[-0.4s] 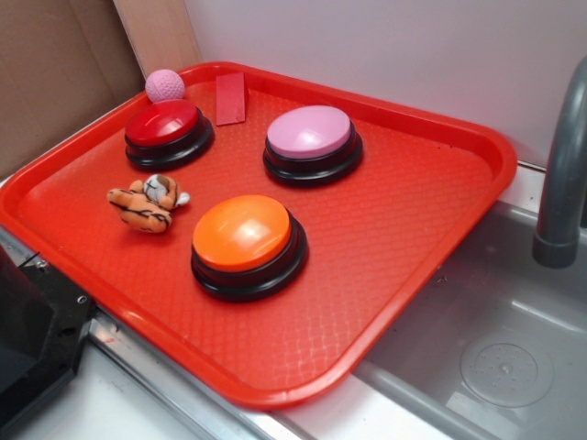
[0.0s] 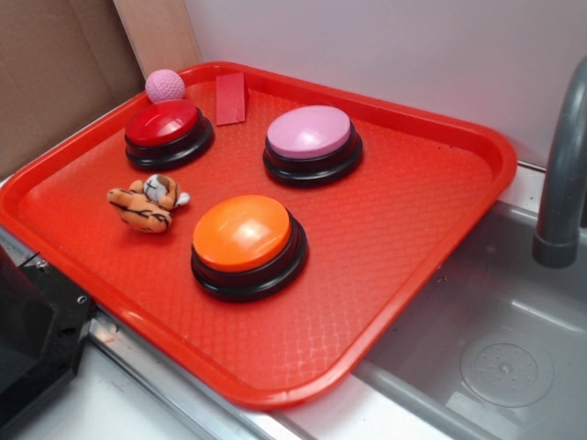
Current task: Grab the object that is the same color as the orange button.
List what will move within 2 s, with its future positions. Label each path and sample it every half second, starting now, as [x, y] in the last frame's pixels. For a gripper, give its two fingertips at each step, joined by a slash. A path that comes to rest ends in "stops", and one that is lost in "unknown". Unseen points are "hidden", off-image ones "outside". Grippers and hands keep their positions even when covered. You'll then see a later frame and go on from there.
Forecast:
robot's right gripper: outside/[32, 3] [37, 41]/[101, 36] [73, 121]/[144, 117] [112, 194]/[182, 185] [138, 228]/[204, 221]

